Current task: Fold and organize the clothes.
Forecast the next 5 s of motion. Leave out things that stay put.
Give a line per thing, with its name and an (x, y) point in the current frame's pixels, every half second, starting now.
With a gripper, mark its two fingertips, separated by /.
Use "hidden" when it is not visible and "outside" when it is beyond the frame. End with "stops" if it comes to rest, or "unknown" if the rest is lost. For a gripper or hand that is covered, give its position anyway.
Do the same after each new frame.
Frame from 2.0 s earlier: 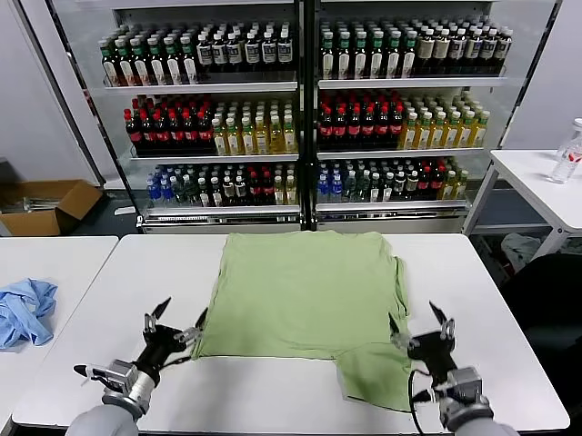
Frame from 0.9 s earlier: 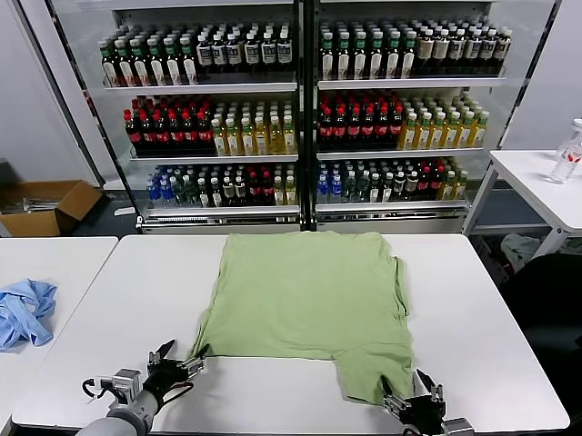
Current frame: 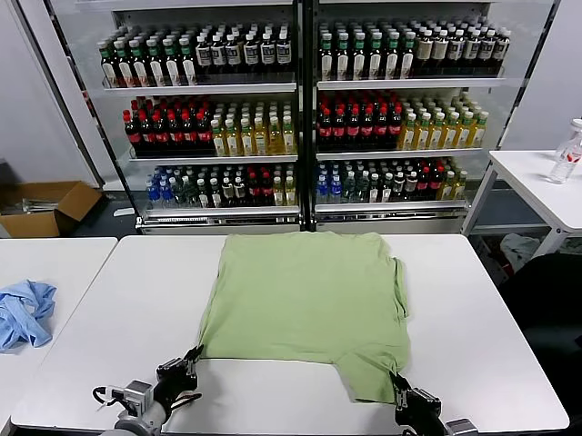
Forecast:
light green shirt: (311, 304) (300, 326) (299, 303) (299, 297) (299, 296) (299, 296) (299, 296) (299, 296) (289, 320) (284, 332) (284, 335)
robot's left gripper: (197, 353)/(199, 353) (171, 373)/(173, 374) (179, 323)/(181, 324) (196, 299)/(198, 299) (186, 293)/(200, 295) (174, 301)/(206, 305) (176, 314)/(201, 317) (191, 325)/(197, 326) (175, 352)/(177, 352) (158, 362)/(169, 365) (155, 313)/(187, 323)
robot's right gripper: (395, 375)/(392, 375) (396, 383)/(393, 384) (393, 338)/(390, 338) (389, 313)/(386, 313) (400, 314)/(380, 318) (408, 332)/(373, 337) (398, 334)/(373, 337) (388, 339)/(384, 340) (387, 360)/(383, 361) (399, 364)/(382, 368) (411, 301)/(374, 307)

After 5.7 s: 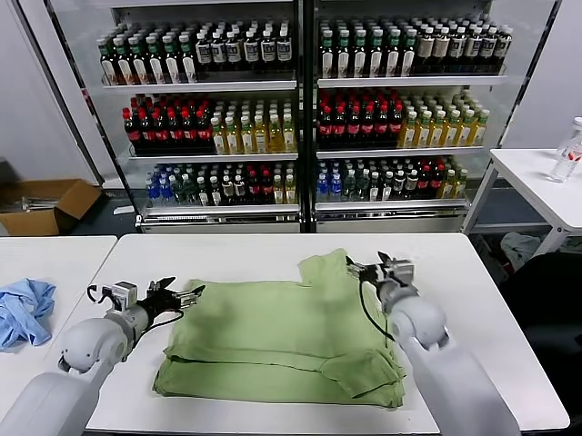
light green shirt: (284, 339) (284, 339) (284, 339) (284, 339) (285, 338) (282, 346) (281, 355) stops
robot's left gripper: (175, 277)/(203, 284) (175, 275)/(202, 281) (178, 280)/(197, 284) (193, 284)/(196, 285) (188, 277)/(190, 277) (180, 288)/(181, 289) (179, 312)/(180, 312) (174, 324)/(180, 327) (165, 326)/(192, 332) (162, 345)/(186, 344) (170, 343)/(173, 343)
robot's right gripper: (374, 249)/(344, 251) (361, 250)/(333, 252) (348, 254)/(329, 255) (341, 253)/(338, 253) (352, 252)/(350, 252) (375, 285)/(372, 285) (387, 318)/(384, 319) (395, 343)/(385, 345) (418, 340)/(382, 346) (427, 337)/(386, 343) (430, 332)/(388, 338)

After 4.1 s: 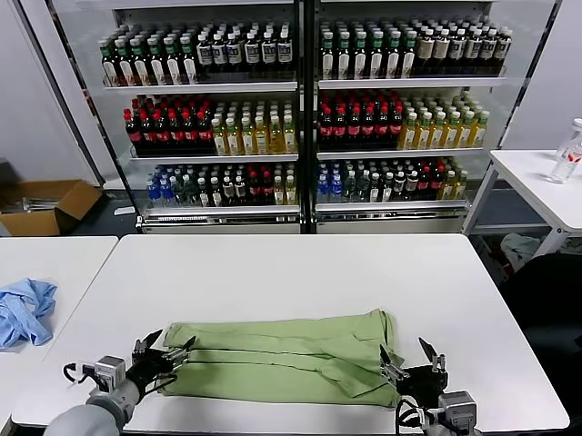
light green shirt: (281, 360) (281, 360) (276, 359) (257, 354) (242, 350) (246, 352) (246, 352) (229, 350) (189, 343) (161, 332) (200, 327)
robot's left gripper: (161, 330)/(192, 336) (166, 346)/(185, 345) (158, 335)/(160, 335) (119, 301)/(121, 301) (241, 318)/(243, 319) (263, 315)/(280, 318) (186, 325)/(220, 326) (193, 334)/(213, 333) (180, 328)/(183, 328) (109, 281)/(112, 281) (240, 301)/(242, 301)
robot's right gripper: (420, 340)/(381, 346) (428, 335)/(386, 341) (433, 330)/(390, 336) (442, 327)/(398, 333) (444, 327)/(400, 333) (443, 326)/(399, 333) (441, 327)/(397, 334) (439, 326)/(395, 333) (438, 327)/(394, 333) (437, 325)/(394, 331) (443, 325)/(398, 331)

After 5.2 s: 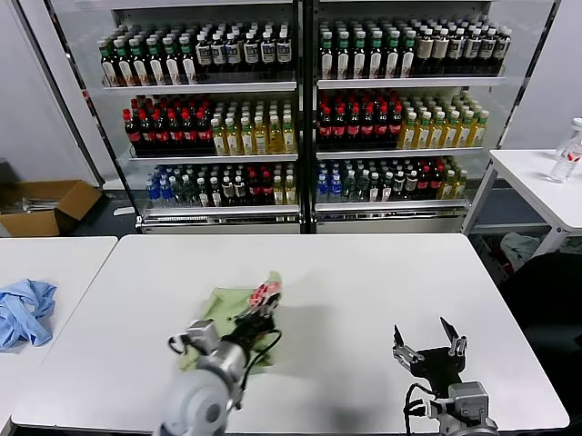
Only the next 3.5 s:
light green shirt: (231, 327) (263, 328) (276, 329) (276, 329) (280, 328) (293, 327) (299, 329) (299, 329)
robot's left gripper: (271, 295)/(274, 295) (323, 283)/(345, 282) (230, 262)/(264, 264) (176, 256)/(213, 261) (168, 260)/(205, 265) (171, 261)/(208, 267) (170, 252)/(210, 262) (167, 242)/(207, 255)
robot's right gripper: (441, 320)/(397, 326) (436, 301)/(393, 308) (399, 300)/(360, 306) (354, 320)/(323, 325) (328, 327)/(317, 328) (348, 311)/(345, 311) (384, 287)/(361, 291) (413, 256)/(373, 264)

